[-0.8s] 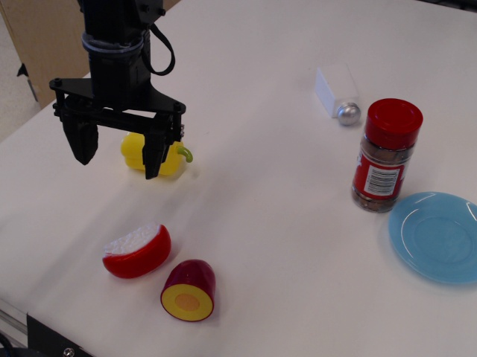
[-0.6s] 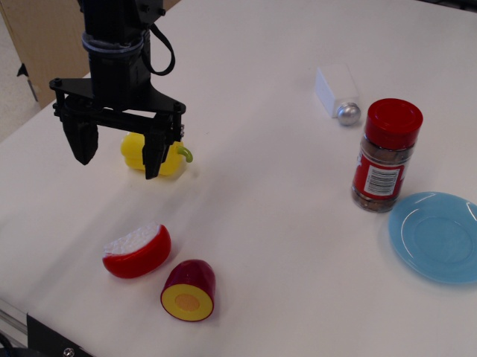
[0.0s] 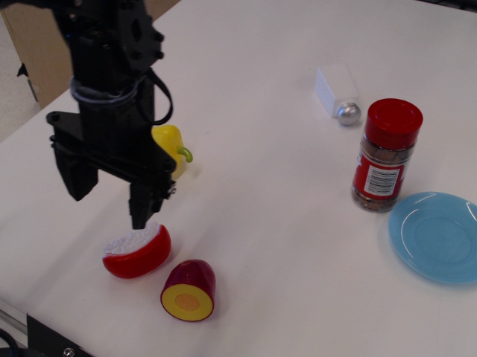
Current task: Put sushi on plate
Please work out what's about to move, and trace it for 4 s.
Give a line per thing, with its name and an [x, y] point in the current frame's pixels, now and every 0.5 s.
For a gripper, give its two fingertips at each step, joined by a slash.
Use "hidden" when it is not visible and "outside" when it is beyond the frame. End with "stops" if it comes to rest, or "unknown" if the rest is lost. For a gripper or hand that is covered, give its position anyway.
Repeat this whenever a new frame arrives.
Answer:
red and white toy sushi: [137, 251] [136, 250] [134, 250] [139, 242] [210, 218] [301, 205] [382, 201] [422, 194] [444, 183]
black robot gripper: [78, 199]/[139, 228] [97, 223]/[139, 262] [106, 240]/[138, 276] [114, 237]/[146, 271] [187, 211]/[220, 248] [278, 197]/[312, 237] [359, 193]/[393, 235] [397, 185]/[429, 227] [419, 173]/[449, 214]

